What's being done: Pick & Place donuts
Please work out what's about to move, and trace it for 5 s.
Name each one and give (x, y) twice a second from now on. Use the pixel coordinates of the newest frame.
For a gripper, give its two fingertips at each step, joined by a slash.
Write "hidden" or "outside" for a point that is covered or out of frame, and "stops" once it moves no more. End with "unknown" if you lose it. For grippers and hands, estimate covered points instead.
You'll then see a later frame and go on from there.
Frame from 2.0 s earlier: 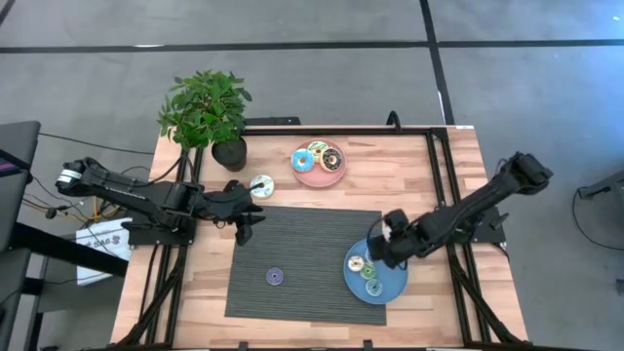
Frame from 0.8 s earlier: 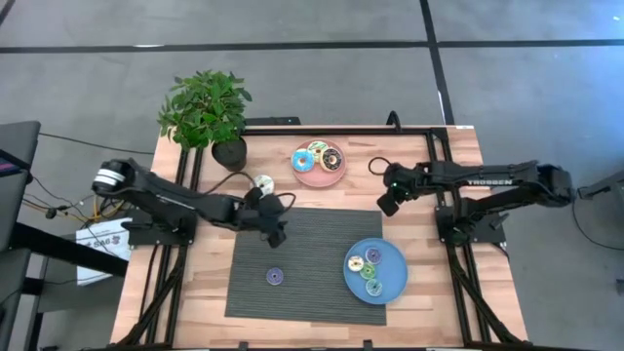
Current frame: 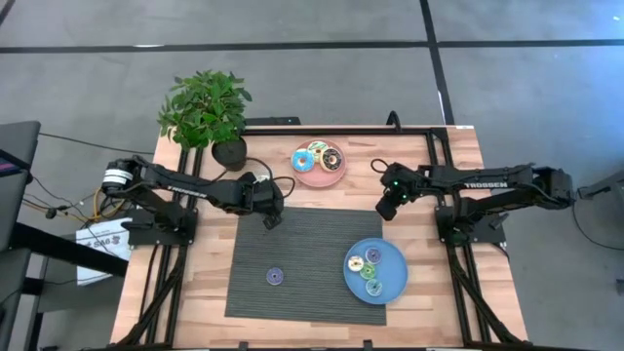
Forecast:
robot's left gripper: (267, 194)/(273, 203) (265, 191)/(274, 202) (267, 193)/(276, 203) (269, 191)/(279, 200) (260, 191)/(269, 201) (259, 191)/(268, 201) (258, 184)/(268, 195) (262, 185)/(274, 197) stops

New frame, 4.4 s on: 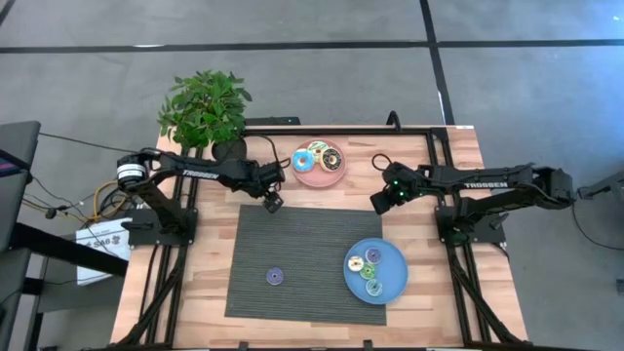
robot's left gripper: (262, 187)/(272, 198) (263, 189)/(271, 197) (279, 179)/(286, 187) (271, 178)/(280, 186) (262, 182)/(274, 192) (263, 182)/(273, 192) (263, 188)/(273, 199) (268, 184)/(278, 195) (268, 186)/(276, 194) stops

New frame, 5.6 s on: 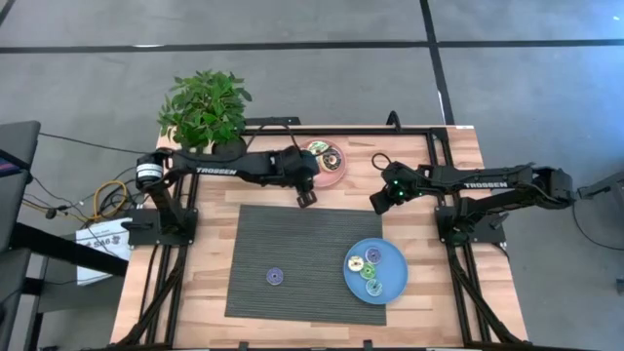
robot's left gripper: (309, 174)/(312, 181) (320, 173)/(323, 180) (320, 170)/(322, 177) (318, 168)/(322, 179) (316, 168)/(321, 181) (315, 166)/(320, 178) (295, 165)/(304, 176) (287, 219)/(294, 231) (286, 237)/(290, 252) (287, 221)/(295, 233) (279, 235)/(285, 248)

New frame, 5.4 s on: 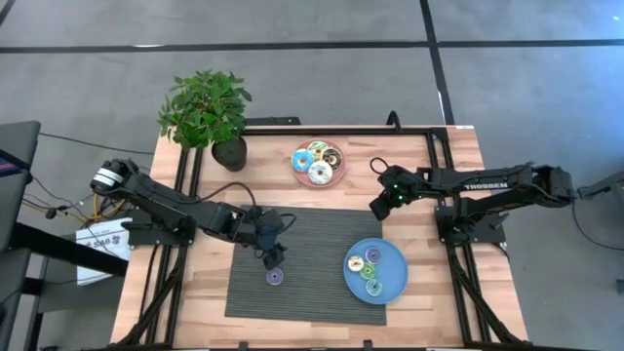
small purple and orange donut: (275, 276) (275, 276) hidden hidden hidden hidden hidden hidden hidden hidden (359, 253)
robot's left gripper: (279, 234)/(286, 248) (285, 238)/(285, 259) (291, 269)/(288, 289) (284, 268)/(281, 287) (277, 267)/(275, 287) (277, 268)/(275, 284) (291, 261)/(290, 277) (305, 215)/(304, 230) (368, 219)/(364, 235) (374, 245)/(368, 259) (372, 249)/(366, 264)
robot's right gripper: (375, 203)/(375, 203) (375, 203)/(375, 203) (375, 203)/(375, 203) (374, 202)/(374, 202) (373, 201)/(374, 201) (374, 201)/(374, 201) (374, 201)/(374, 201) (374, 201)/(374, 201) (376, 202)/(376, 202) (387, 205)/(388, 205) (389, 206)/(389, 206)

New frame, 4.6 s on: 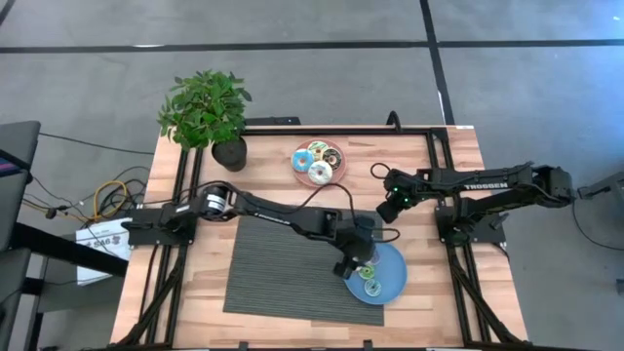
robot's left gripper: (373, 249)/(366, 263) (371, 249)/(366, 263) (372, 243)/(364, 262) (363, 211)/(360, 225) (314, 200)/(314, 200) (279, 207)/(279, 207) (259, 207)/(259, 207) (244, 199)/(244, 199) (244, 205)/(244, 205) stops
robot's right gripper: (388, 205)/(388, 205) (389, 206)/(389, 206) (389, 206)/(389, 206) (389, 206)/(389, 206) (387, 205)/(387, 205) (382, 203)/(382, 203) (366, 195)/(366, 195) (365, 194)/(365, 194) (360, 191)/(360, 191) (350, 212)/(351, 202) (360, 241)/(356, 230)

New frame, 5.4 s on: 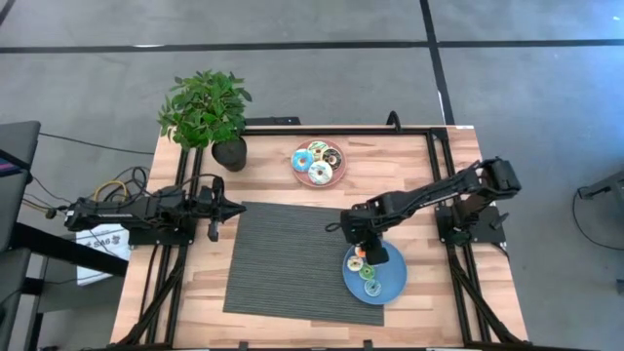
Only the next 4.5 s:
robot's right gripper: (362, 247)/(359, 238) (364, 247)/(363, 243) (363, 248)/(363, 246) (361, 245)/(361, 245) (363, 224)/(363, 224) (374, 218)/(374, 218) (383, 218)/(383, 218) (390, 205)/(390, 205) stops

